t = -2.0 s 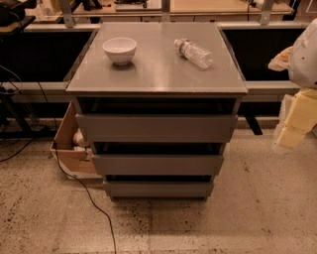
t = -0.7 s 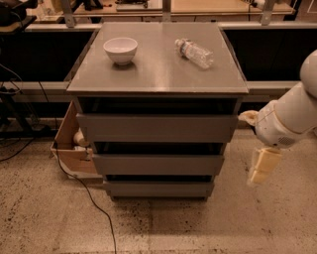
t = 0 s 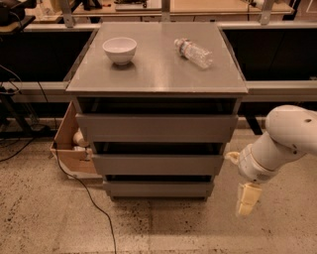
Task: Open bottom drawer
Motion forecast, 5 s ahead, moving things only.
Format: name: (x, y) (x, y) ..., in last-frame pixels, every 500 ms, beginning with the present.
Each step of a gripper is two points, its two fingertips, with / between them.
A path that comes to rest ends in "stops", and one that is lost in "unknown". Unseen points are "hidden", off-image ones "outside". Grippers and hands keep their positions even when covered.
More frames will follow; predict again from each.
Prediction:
robot gripper with yellow fingers: (226, 156)/(240, 215) (224, 159)/(237, 218) (218, 168)/(228, 223) (216, 174)/(224, 227) (210, 178)/(219, 229) (206, 182)/(216, 231) (205, 184)/(214, 232) (202, 186)/(208, 232) (198, 186)/(202, 229) (194, 182)/(197, 224) (191, 180)/(193, 220)

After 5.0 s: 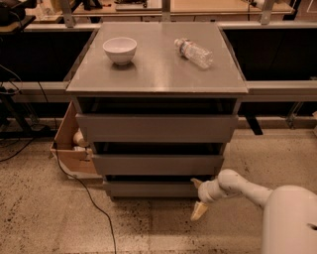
grey bottom drawer: (158, 187) (158, 187) (158, 187) (158, 187) (158, 187) (158, 189) (158, 192) (158, 193) (158, 193) (158, 195) (158, 198)
robot gripper with yellow fingers: (191, 180)/(193, 220) (190, 177)/(187, 215) (189, 177)/(184, 212) (189, 177)/(182, 210) (189, 178)/(180, 208) (187, 183)/(181, 202) (184, 189)/(182, 199) (185, 190)/(182, 206) (187, 188)/(182, 222) (187, 193)/(183, 214) (187, 200)/(184, 216)

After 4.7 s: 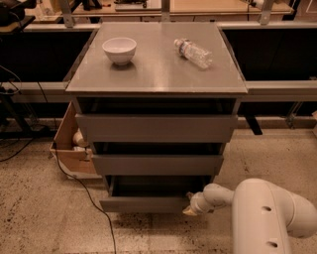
grey bottom drawer: (158, 195) (158, 199) (158, 203) (158, 205) stops
robot gripper with yellow fingers: (187, 194)/(183, 212) (187, 203)/(184, 218) (186, 212)/(185, 224) (186, 215)/(188, 234) (187, 204)/(192, 249) (186, 203)/(189, 233) (185, 202)/(187, 217) (184, 201)/(184, 207) (182, 202)/(181, 206) (177, 208)/(177, 211) (175, 212)/(175, 215)

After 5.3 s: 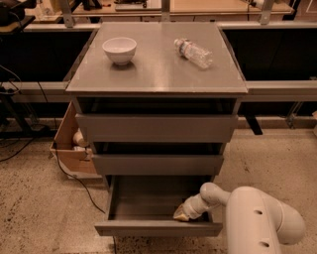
grey bottom drawer: (158, 207) (158, 208) (158, 209) (158, 210) (158, 211) (158, 212) (158, 213) (158, 213) (158, 214) stops
robot gripper with yellow fingers: (174, 216)/(174, 218) (173, 218)/(174, 221) (173, 221)/(174, 223) (172, 223)/(173, 225) (170, 225)/(171, 228) (172, 228)/(173, 230) (172, 229)/(173, 232) (169, 230)/(170, 232) (166, 231)/(167, 233) (165, 233)/(167, 235) (166, 236)/(168, 238)

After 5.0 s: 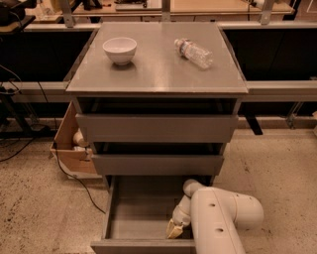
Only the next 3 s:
robot gripper with yellow fingers: (166, 236)/(168, 238) (169, 239)/(171, 241) (170, 243)/(173, 245) (172, 244)/(174, 246) (175, 237)/(177, 239) (180, 225)/(181, 228) (184, 213)/(185, 216)

